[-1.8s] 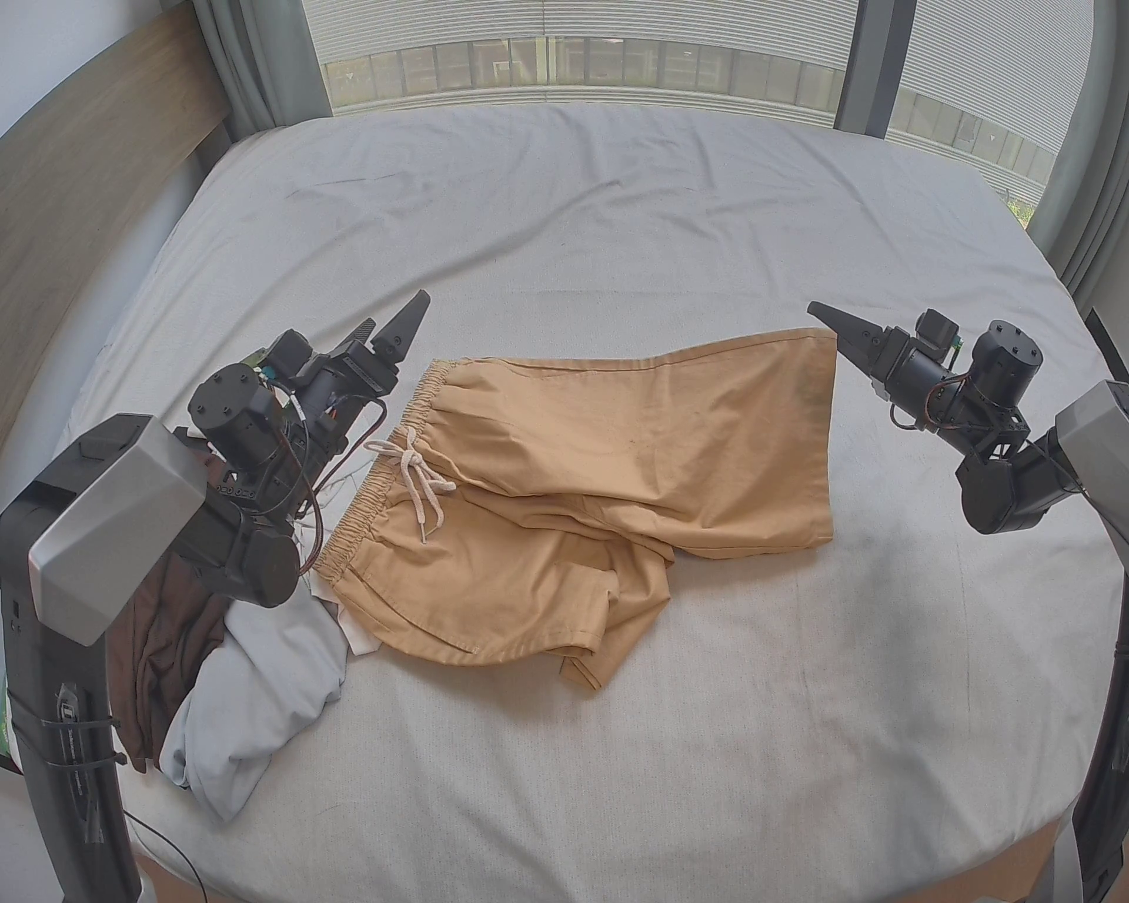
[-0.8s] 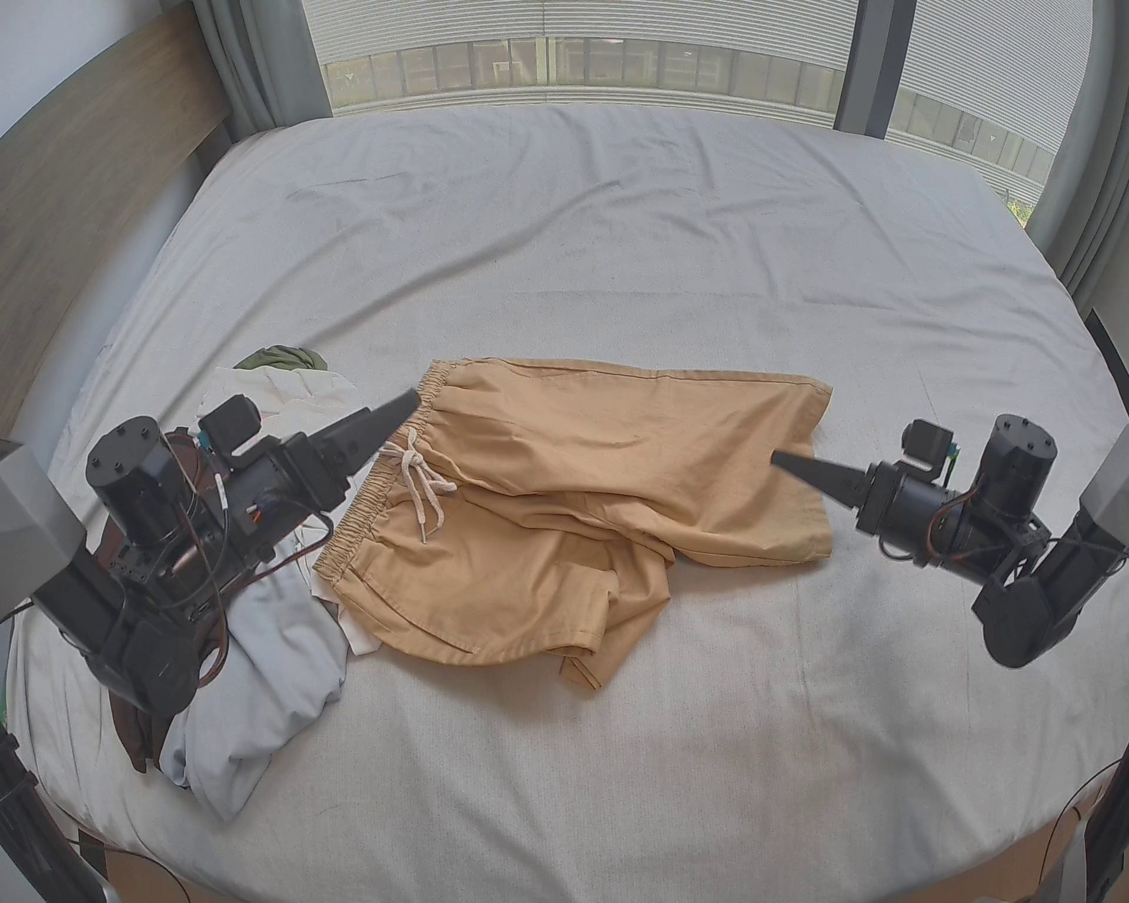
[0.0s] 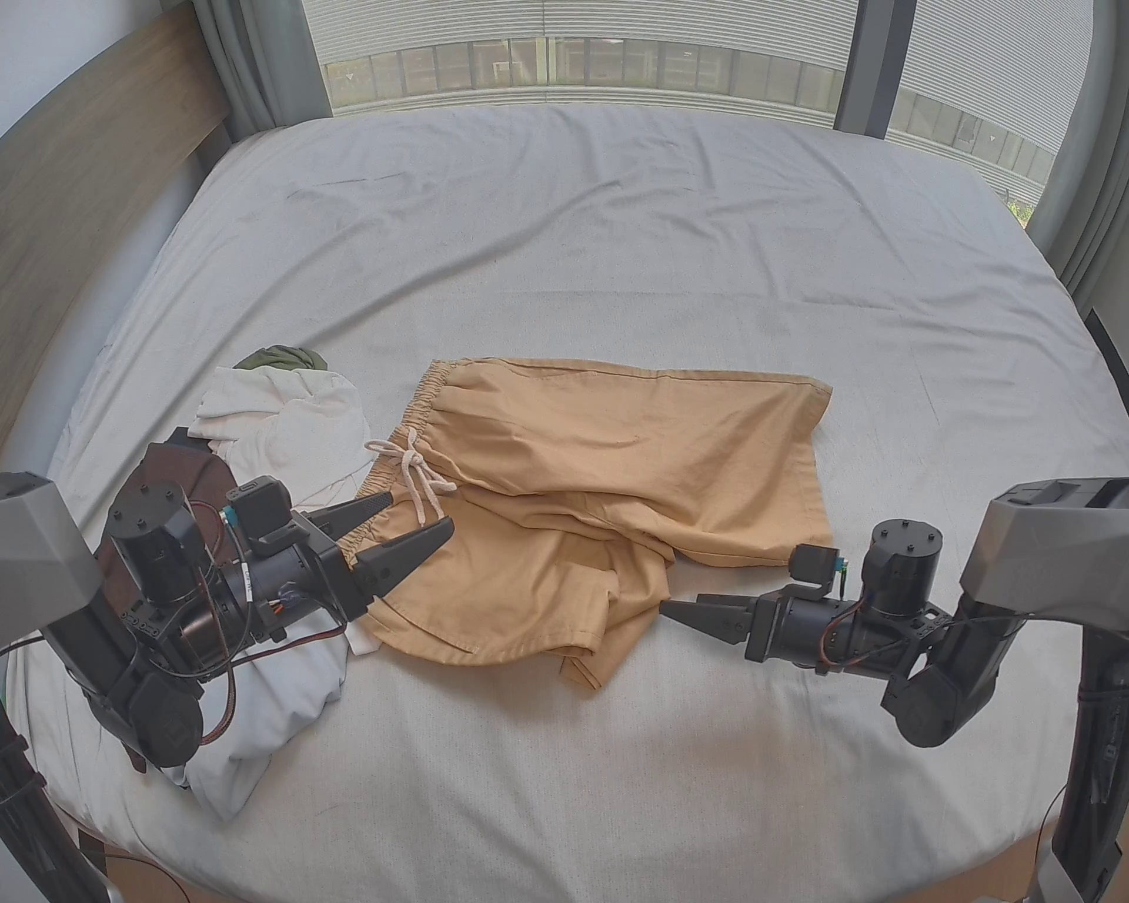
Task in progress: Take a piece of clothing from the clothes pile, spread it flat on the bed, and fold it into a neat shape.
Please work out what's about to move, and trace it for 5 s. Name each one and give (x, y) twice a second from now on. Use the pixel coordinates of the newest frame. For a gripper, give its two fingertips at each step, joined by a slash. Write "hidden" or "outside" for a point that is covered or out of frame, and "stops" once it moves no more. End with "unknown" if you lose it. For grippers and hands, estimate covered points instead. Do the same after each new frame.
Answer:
tan drawstring shorts: (579, 499) (579, 499) (579, 499) (583, 506) (588, 517) (589, 520) stops
robot's left gripper: (389, 495)/(447, 523) (388, 493)/(446, 521) (391, 499)/(448, 526) (393, 505)/(450, 532) (391, 507)/(449, 533) (396, 513)/(453, 541) (404, 527)/(462, 556) stops
robot's right gripper: (666, 599)/(703, 592) (624, 611)/(664, 603) (636, 608)/(638, 608) (660, 625)/(662, 624) (699, 641)/(701, 641) (702, 640)/(705, 639) (681, 679)/(725, 656) (674, 710)/(707, 689) (685, 697)/(688, 695) (702, 636)/(704, 634) (737, 607)/(740, 606)

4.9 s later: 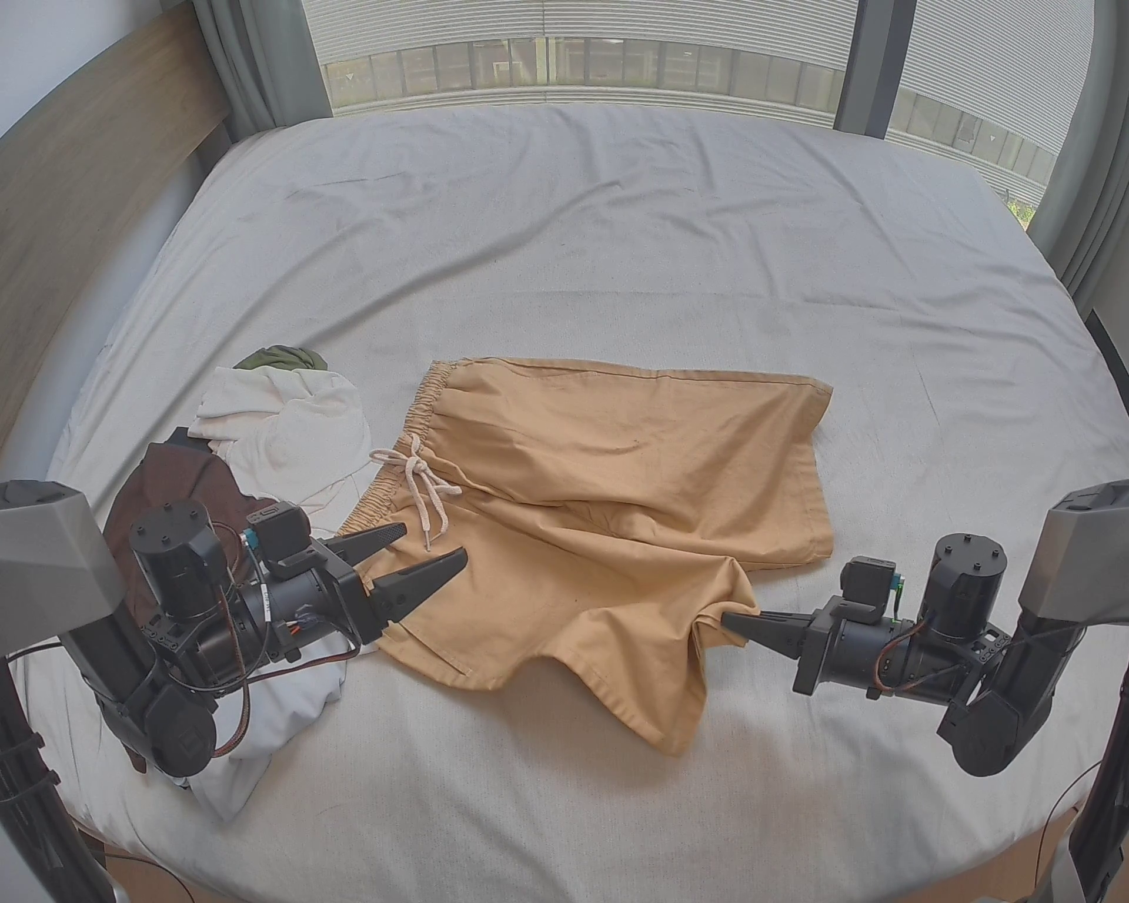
robot's right gripper: (725, 613)/(728, 611) (746, 618)/(749, 616) (743, 629)/(786, 606) (754, 633)/(796, 615) (784, 578)/(825, 562) (779, 642)/(821, 618) (778, 668)/(822, 640) (749, 666)/(793, 646) (737, 645)/(779, 636) (733, 658)/(775, 648) (748, 594)/(787, 595)

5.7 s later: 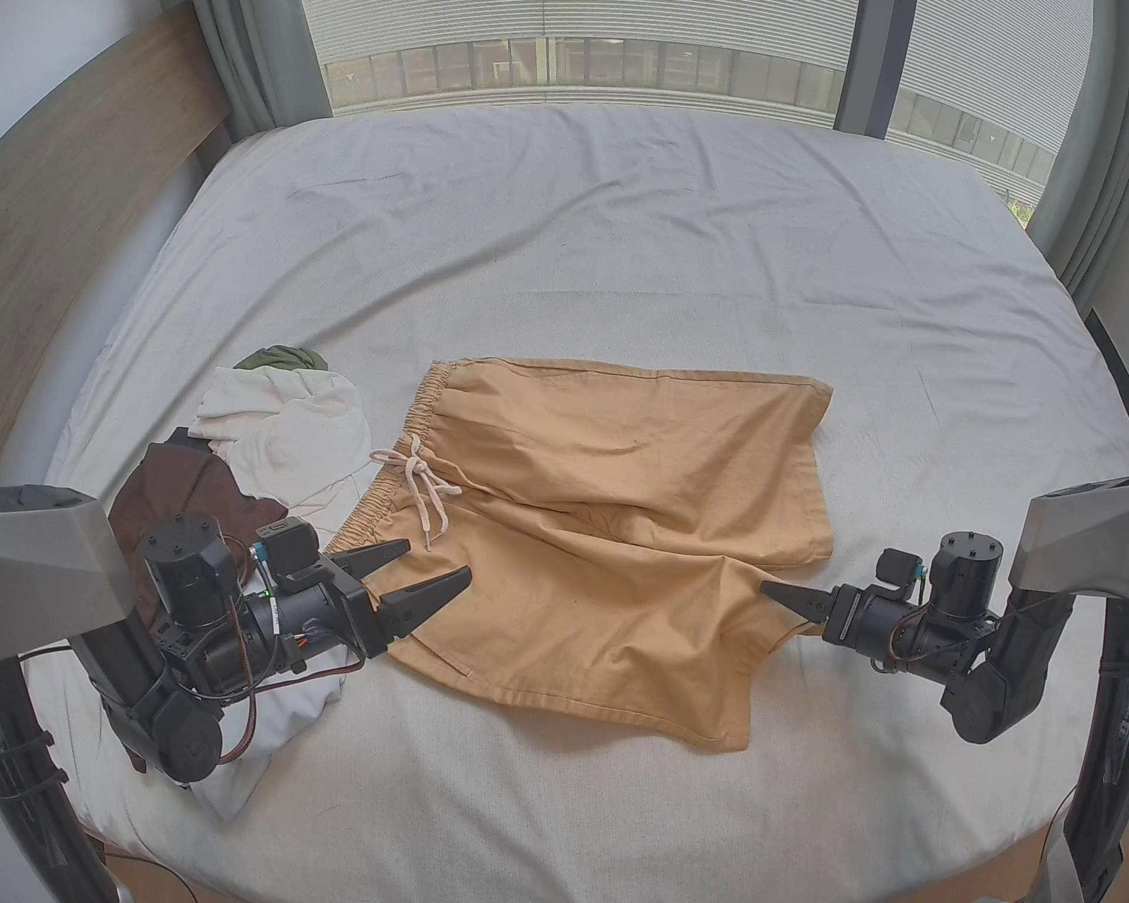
robot's left gripper: (407, 543)/(465, 573) (408, 545)/(467, 575) (410, 549)/(469, 582) (410, 549)/(469, 582) (410, 549)/(468, 582) (409, 550)/(468, 581) (410, 551)/(469, 583) (411, 553)/(470, 585) (413, 558)/(471, 590) stops
robot's right gripper: (766, 583)/(806, 595) (737, 620)/(780, 626) (724, 668)/(772, 664) (755, 611)/(801, 617) (756, 602)/(800, 613) (782, 619)/(830, 610) (808, 643)/(854, 612) (791, 653)/(834, 616) (809, 616)/(812, 614) (824, 545)/(827, 543) (838, 511)/(841, 509)

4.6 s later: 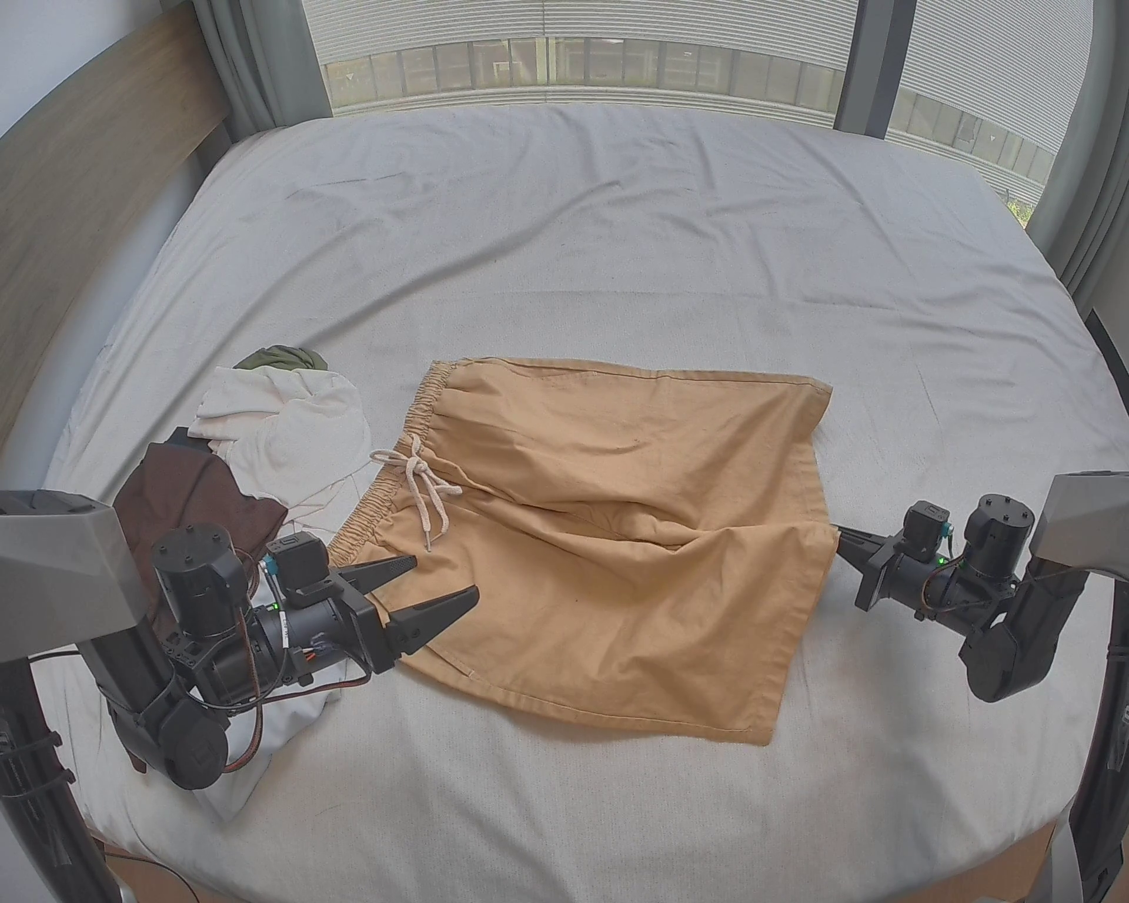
robot's left gripper: (414, 559)/(473, 592) (415, 566)/(474, 599) (357, 555)/(412, 576) (325, 566)/(375, 582) (324, 578)/(373, 586) (329, 589)/(378, 595) (335, 584)/(383, 589) (343, 578)/(379, 581) (359, 581)/(363, 582) stops
robot's right gripper: (826, 528)/(828, 526) (836, 513)/(841, 510) (856, 491)/(905, 470) (853, 473)/(903, 455) (791, 526)/(842, 498) (791, 527)/(842, 499) (789, 530)/(841, 501) (790, 530)/(842, 502) (789, 557)/(840, 527) (780, 656)/(828, 630) (761, 713)/(809, 687)

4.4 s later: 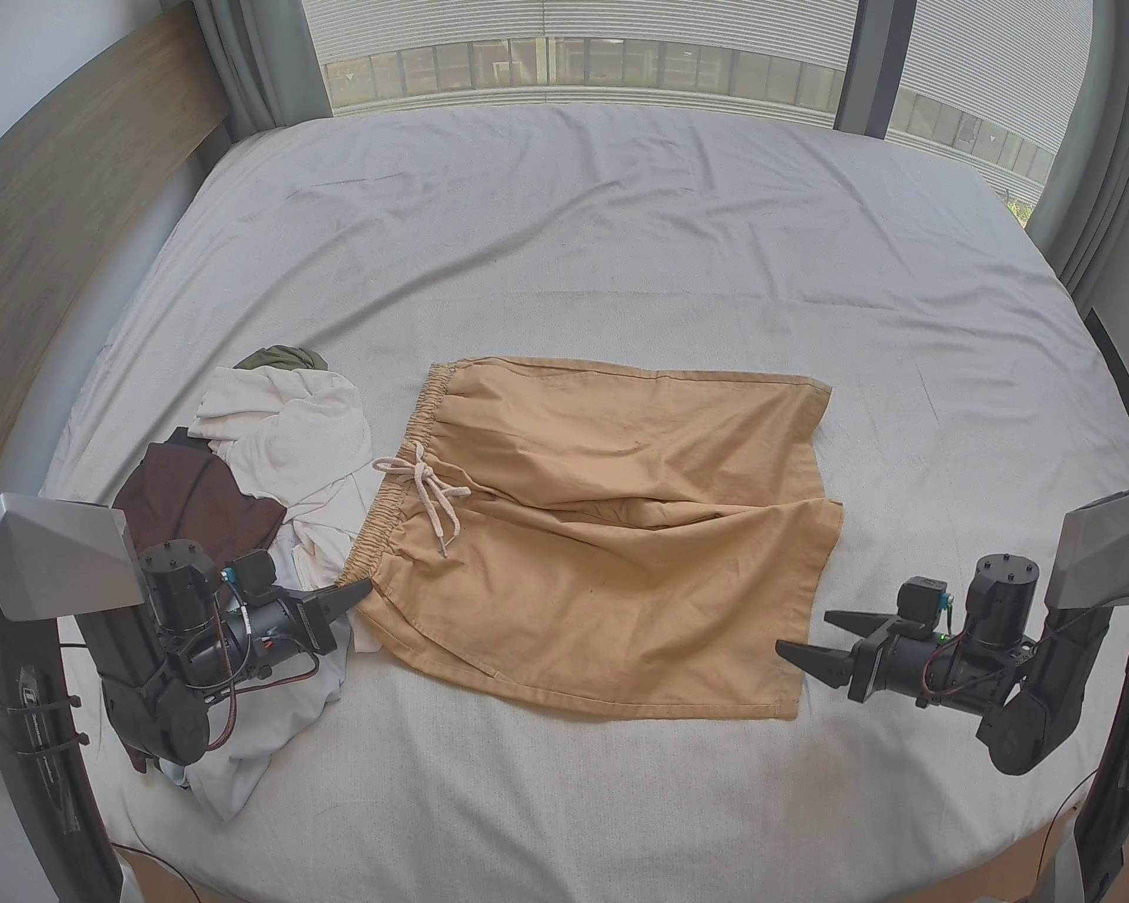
tan drawstring shorts: (607, 540) (607, 540) (607, 540) (607, 540) (614, 564) (622, 589) (627, 605) stops
white garment: (305, 471) (305, 471) (305, 471) (305, 471) (310, 484) (315, 497) (317, 507) (317, 514) stops
robot's left gripper: (365, 584)/(369, 584) (367, 584)/(371, 584) (367, 585)/(371, 585) (366, 585)/(370, 586) (371, 637)/(374, 637) (365, 676)/(369, 676) (368, 736)/(373, 738) (370, 751)/(374, 753) (377, 752)/(381, 755) (362, 738)/(411, 768) (383, 738)/(432, 766)
robot's right gripper: (781, 637)/(829, 609) (764, 710)/(812, 684) (755, 712)/(790, 696) (768, 705)/(771, 703) (782, 719)/(785, 717) (811, 775)/(814, 772) (828, 782)/(832, 779) stops

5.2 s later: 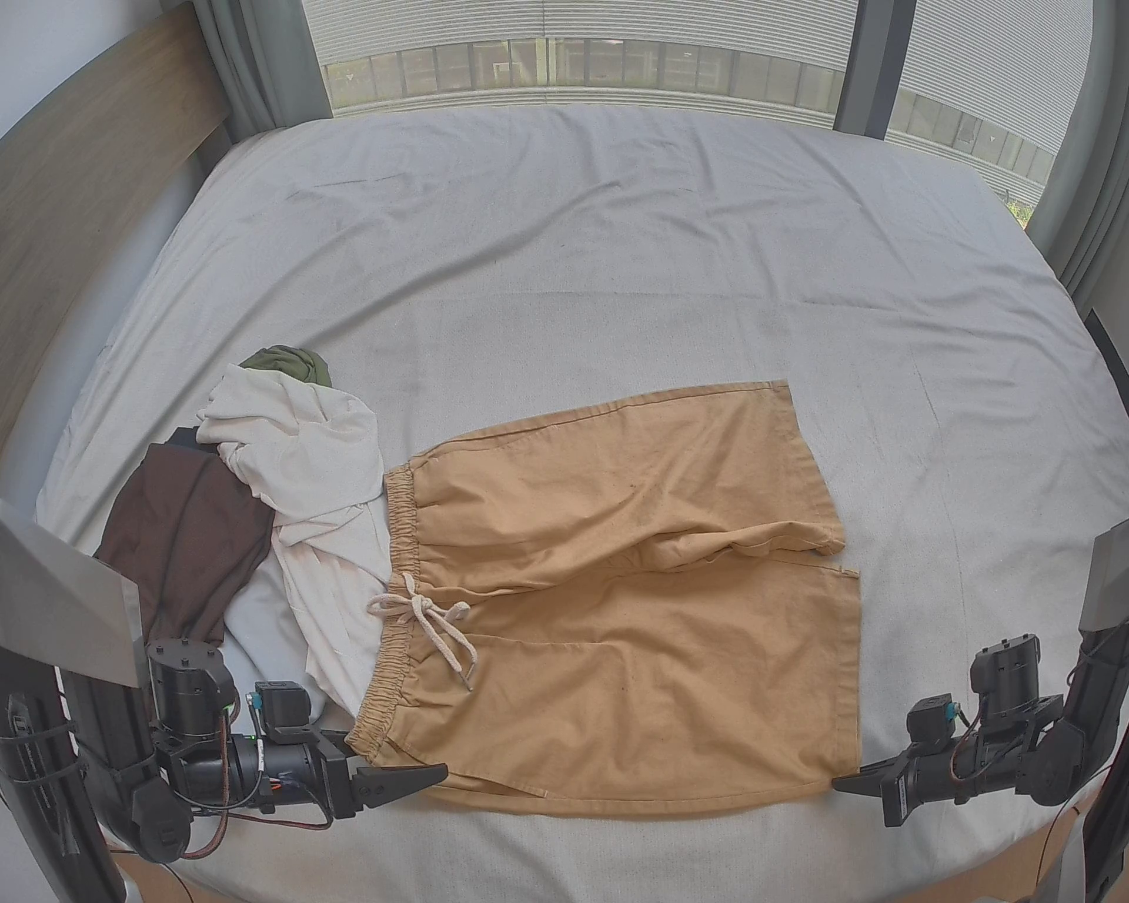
tan drawstring shorts: (630, 610) (630, 610) (630, 610) (630, 610) (629, 608) (627, 600) (624, 591) (622, 583) (619, 554) (627, 523) (633, 499)
robot's left gripper: (394, 741)/(443, 772) (412, 748)/(460, 785) (386, 727)/(435, 756) (401, 738)/(410, 743) (401, 742)/(405, 744) (391, 712)/(395, 714) (379, 651)/(382, 652) (369, 650)/(372, 650) (369, 601)/(372, 601) (377, 561)/(380, 560) (381, 512)/(384, 511)
robot's right gripper: (836, 780)/(839, 776) (836, 780)/(839, 776) (835, 775)/(838, 772) (833, 778)/(837, 775) (831, 774)/(834, 771) (830, 754)/(832, 751) (857, 677)/(859, 674) (863, 688)/(864, 684) (878, 592)/(880, 591) (902, 453)/(903, 453) (895, 410)/(896, 410)

